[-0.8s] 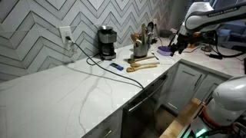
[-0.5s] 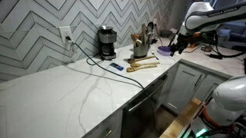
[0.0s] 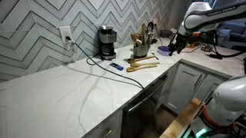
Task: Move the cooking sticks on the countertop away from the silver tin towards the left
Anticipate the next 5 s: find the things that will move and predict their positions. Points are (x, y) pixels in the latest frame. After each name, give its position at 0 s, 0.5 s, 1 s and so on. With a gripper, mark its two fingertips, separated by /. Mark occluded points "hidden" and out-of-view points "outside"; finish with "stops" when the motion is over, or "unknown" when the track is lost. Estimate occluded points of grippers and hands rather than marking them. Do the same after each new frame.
dark wooden spoon: (140, 59) (140, 59) (140, 59) (140, 59) (140, 59) (140, 59) (141, 59) (143, 60) (145, 61) stops
gripper: (178, 54)/(170, 56) (163, 53)/(157, 55) (155, 54)/(150, 56) (151, 54)/(146, 56) (149, 54)/(143, 56) (148, 56)/(143, 57) (149, 56)/(143, 58) (152, 57)/(146, 58) (155, 59)/(148, 61) (156, 62)/(149, 63) (154, 58)/(147, 60)

